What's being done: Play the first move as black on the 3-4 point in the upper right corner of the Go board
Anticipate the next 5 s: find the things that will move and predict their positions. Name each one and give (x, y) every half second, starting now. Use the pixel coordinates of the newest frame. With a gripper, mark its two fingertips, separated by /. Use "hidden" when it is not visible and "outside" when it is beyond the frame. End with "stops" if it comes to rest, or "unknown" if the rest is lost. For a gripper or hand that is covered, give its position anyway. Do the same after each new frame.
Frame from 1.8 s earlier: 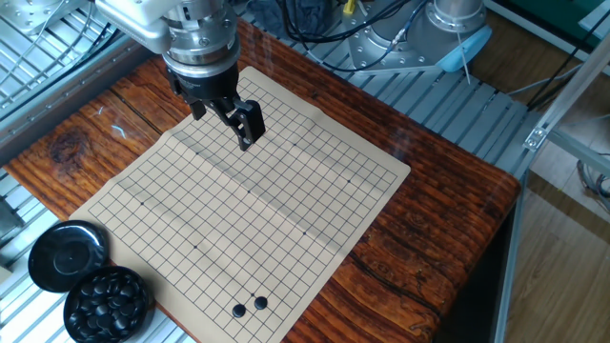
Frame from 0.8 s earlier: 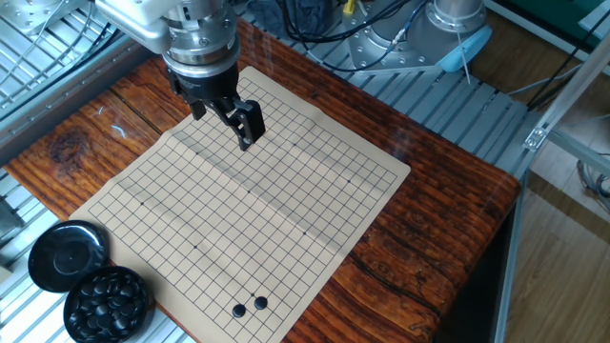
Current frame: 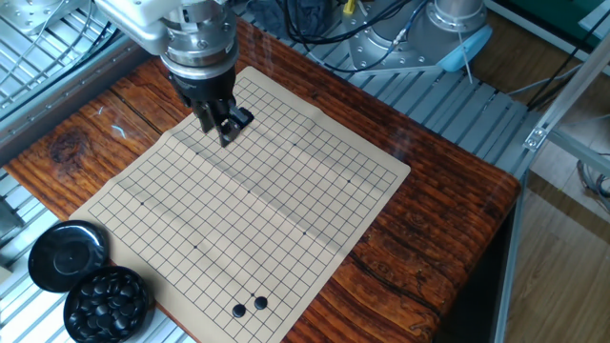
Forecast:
gripper: (218, 134)/(217, 134) (214, 134)/(214, 134) (218, 134)/(217, 133) (239, 138)/(239, 138) (232, 145)/(231, 145) (219, 165)/(219, 164) (195, 188)/(194, 188) (171, 219)/(170, 219) (174, 226)/(173, 225) (172, 226)/(171, 226) (164, 237)/(159, 233)

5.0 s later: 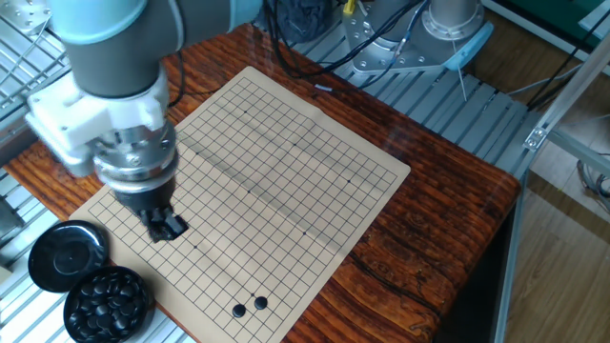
gripper: (161, 239)/(156, 234) (141, 260)/(133, 254) (122, 277)/(110, 272) (112, 283)/(98, 279) (125, 281)/(111, 277) (129, 277)/(116, 273) (132, 272)/(119, 267) (119, 280)/(105, 275) (113, 293)/(98, 288) (123, 287)/(109, 282) (124, 287)/(110, 283)

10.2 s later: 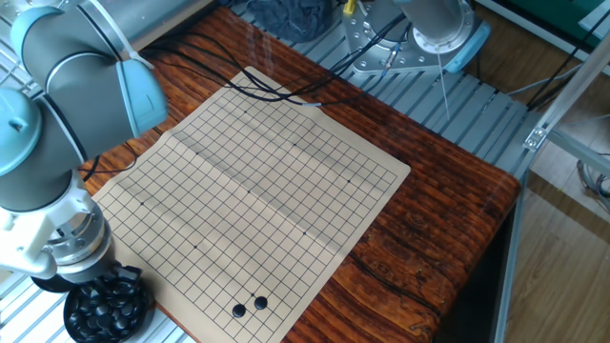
gripper: (119, 296)/(106, 293) (122, 295)/(109, 292) (115, 294)/(108, 292) (113, 290)/(106, 289) (108, 293)/(94, 289) (104, 292)/(88, 290) (106, 288)/(89, 288) (105, 290)/(89, 288) (103, 295)/(89, 291) (116, 302)/(103, 298) (125, 305)/(112, 300)

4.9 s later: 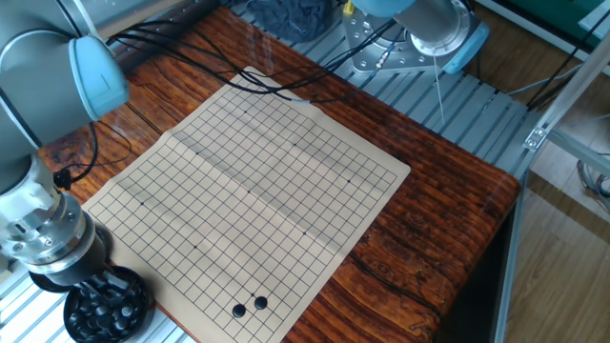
gripper: (123, 304)/(110, 299) (123, 305)/(112, 298) (129, 305)/(118, 296) (128, 301)/(118, 292) (124, 305)/(115, 296) (124, 309)/(113, 298) (128, 309)/(117, 299) (132, 307)/(121, 297) stops

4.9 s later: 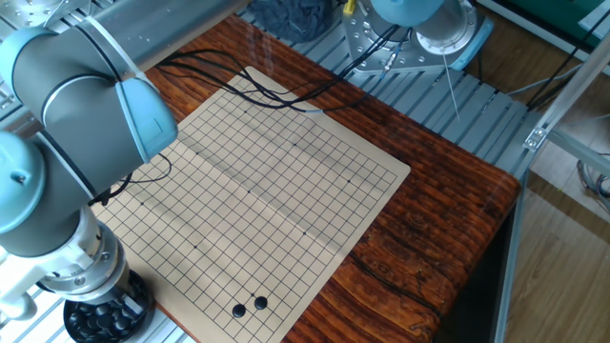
gripper: (134, 306)/(123, 297) (131, 306)/(121, 296) (128, 304)/(118, 295) (126, 303)/(119, 297) (124, 305)/(120, 301) (125, 307)/(118, 300) (125, 312)/(113, 304) (124, 318)/(111, 310) (128, 323)/(113, 315) stops

